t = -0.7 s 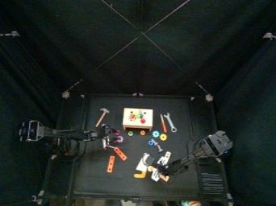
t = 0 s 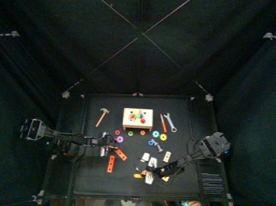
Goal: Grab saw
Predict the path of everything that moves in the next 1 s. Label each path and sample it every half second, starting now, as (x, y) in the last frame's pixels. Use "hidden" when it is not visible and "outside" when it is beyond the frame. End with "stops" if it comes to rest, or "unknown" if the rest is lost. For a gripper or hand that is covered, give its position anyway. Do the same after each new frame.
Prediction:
robot's left gripper: (117, 146) (115, 141) (114, 140)
robot's right gripper: (144, 169) (140, 174) (139, 176)

